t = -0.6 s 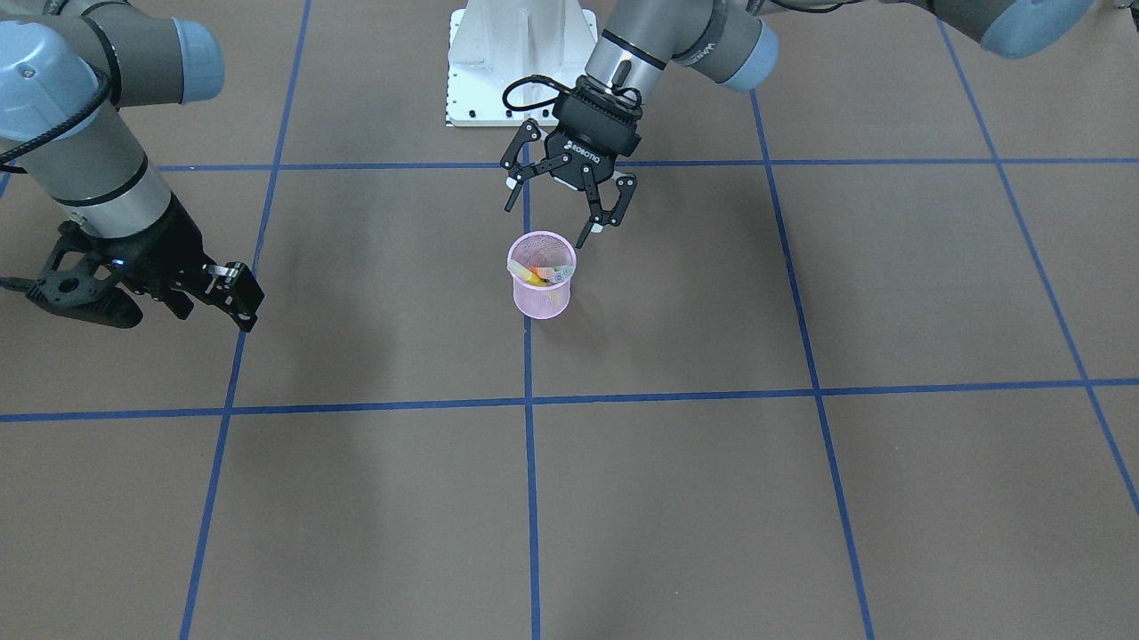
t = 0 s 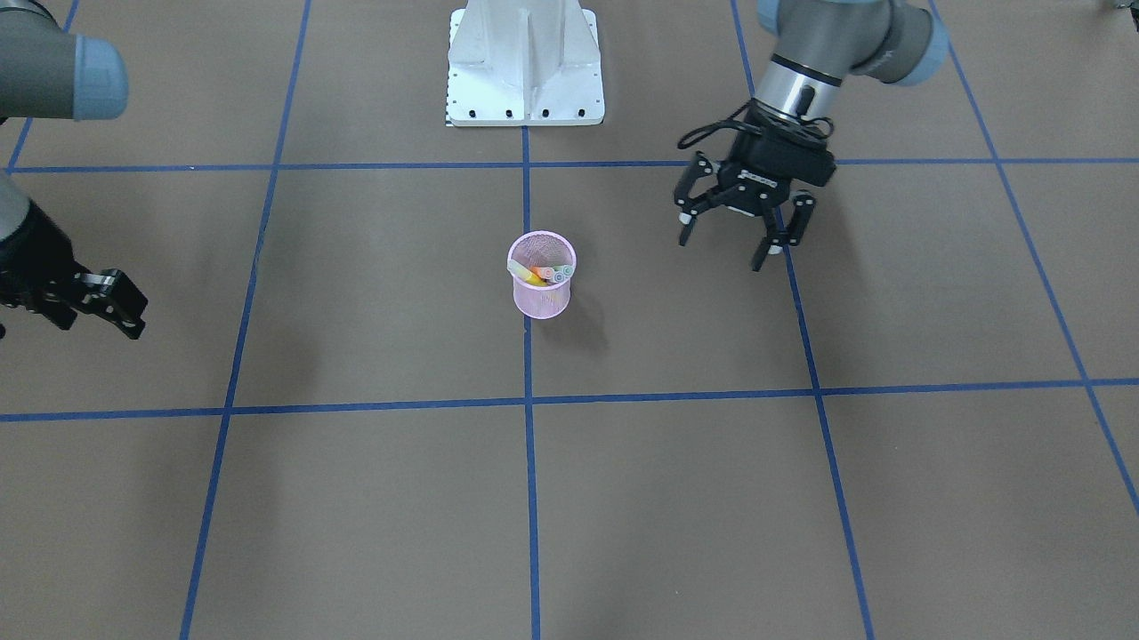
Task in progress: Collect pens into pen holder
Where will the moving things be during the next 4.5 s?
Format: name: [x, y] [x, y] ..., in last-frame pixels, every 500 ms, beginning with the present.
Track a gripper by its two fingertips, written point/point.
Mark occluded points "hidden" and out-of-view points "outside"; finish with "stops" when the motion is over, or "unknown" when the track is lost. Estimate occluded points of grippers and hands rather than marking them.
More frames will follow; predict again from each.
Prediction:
robot's left gripper: [755, 270]/[689, 246] [977, 287]/[906, 269] [1111, 299]/[1045, 286] outside/[1094, 288] outside/[1122, 265] outside/[1133, 244] outside/[1136, 218] outside/[1137, 219] outside outside
robot's right gripper: [136, 332]/[73, 324] outside outside outside outside outside outside outside outside outside

